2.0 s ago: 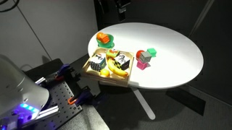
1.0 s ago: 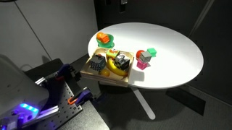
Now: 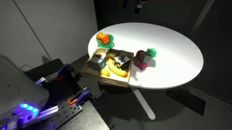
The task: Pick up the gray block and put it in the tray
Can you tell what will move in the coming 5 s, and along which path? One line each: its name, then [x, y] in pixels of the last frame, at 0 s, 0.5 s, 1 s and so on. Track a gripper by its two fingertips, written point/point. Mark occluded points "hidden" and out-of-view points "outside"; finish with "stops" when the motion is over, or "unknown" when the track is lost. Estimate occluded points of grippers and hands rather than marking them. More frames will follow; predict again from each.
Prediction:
gripper: [136, 14]/[125, 9] [142, 18]/[131, 13] [149, 22]/[138, 17] [152, 23]/[141, 18] [151, 21]/[140, 16] [152, 28]/[142, 23] [155, 37]/[145, 31] [155, 48]/[146, 41] [154, 57]/[146, 50] [151, 57]/[143, 50] [152, 55]/[143, 50]

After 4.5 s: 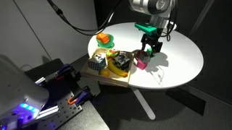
gray block: [145, 57] [145, 57] [145, 57] [146, 58] [147, 54] [144, 54] [136, 57] [127, 61] [123, 67] [119, 72] [117, 74]
gripper: [151, 57]/[143, 51] [152, 55]/[143, 50] [152, 57]/[143, 52] [152, 60]/[144, 56] [153, 57]/[147, 54] [151, 54]/[146, 51] [142, 58]/[136, 55] [132, 63]/[126, 59] [129, 68]/[123, 65] [128, 69]/[118, 64] [128, 61]/[117, 56]

